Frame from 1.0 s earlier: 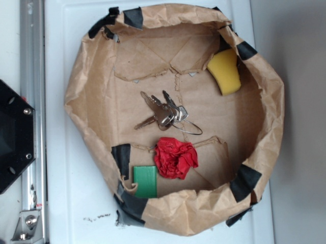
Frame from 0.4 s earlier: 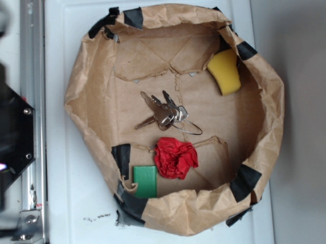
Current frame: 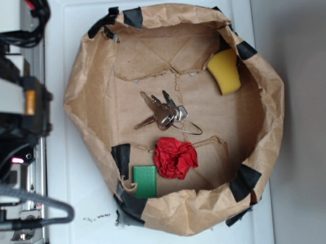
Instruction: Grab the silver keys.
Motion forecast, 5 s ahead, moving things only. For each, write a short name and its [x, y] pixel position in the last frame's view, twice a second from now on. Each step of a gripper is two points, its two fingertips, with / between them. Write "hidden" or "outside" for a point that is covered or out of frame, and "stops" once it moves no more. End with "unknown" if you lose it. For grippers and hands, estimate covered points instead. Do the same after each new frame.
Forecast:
red crumpled paper: [175, 158] hidden hidden [175, 158] [175, 158] [175, 158] [175, 158] [174, 158] [169, 159] [171, 158] [172, 158]
robot's right gripper: [26, 89]/[27, 167] [60, 95]/[61, 170] [183, 108]/[190, 173] [203, 81]/[213, 132] [192, 74]/[206, 120] [192, 74]/[206, 121] [192, 96]/[206, 142] [200, 106]/[211, 152] [195, 108]/[204, 149] [200, 116]/[204, 134] [202, 115]/[204, 127]

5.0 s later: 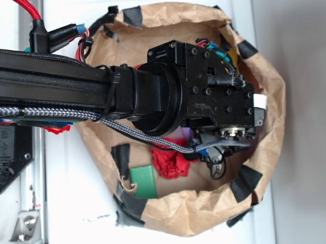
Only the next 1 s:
robot's right gripper: [202, 115]/[204, 127] [203, 112]/[206, 124] [194, 74]/[199, 87]

